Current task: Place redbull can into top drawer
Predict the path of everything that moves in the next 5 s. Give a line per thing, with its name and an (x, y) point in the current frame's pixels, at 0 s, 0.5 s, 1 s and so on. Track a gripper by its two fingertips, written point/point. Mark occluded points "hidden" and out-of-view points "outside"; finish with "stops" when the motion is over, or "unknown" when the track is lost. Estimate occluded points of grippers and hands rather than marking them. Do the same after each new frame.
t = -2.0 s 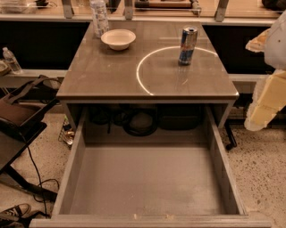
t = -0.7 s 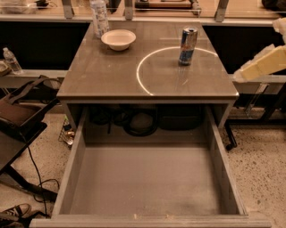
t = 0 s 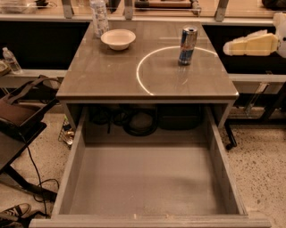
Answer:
blue and silver Red Bull can: (188, 45) (188, 45) (188, 45) (188, 45) (188, 45) (188, 45) (184, 46) (182, 47) (182, 41) (191, 34) (207, 55)
robot gripper: (225, 49)/(275, 16) (217, 47)/(266, 16) (198, 38)/(243, 15) (182, 33)/(222, 16) (175, 33)/(212, 20) (170, 39)/(202, 29) (172, 39)/(190, 32) (173, 39)/(187, 33) (173, 33)/(187, 27) (181, 25)/(196, 18) (196, 47)/(212, 38)

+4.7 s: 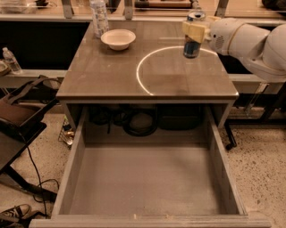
blue and silver Red Bull can: (194, 35) (213, 65) (218, 86) (215, 103) (187, 119) (155, 133) (137, 144) (126, 153) (122, 156) (121, 158) (120, 159)
robot gripper: (183, 26)/(199, 18) (202, 58)/(218, 48) (207, 80)/(222, 69) (205, 98)/(218, 86) (177, 116)/(189, 103) (145, 133)/(154, 119) (126, 145)/(134, 129) (117, 155)/(123, 138) (113, 159)/(118, 142) (111, 160)/(116, 143) (109, 162)/(115, 144)

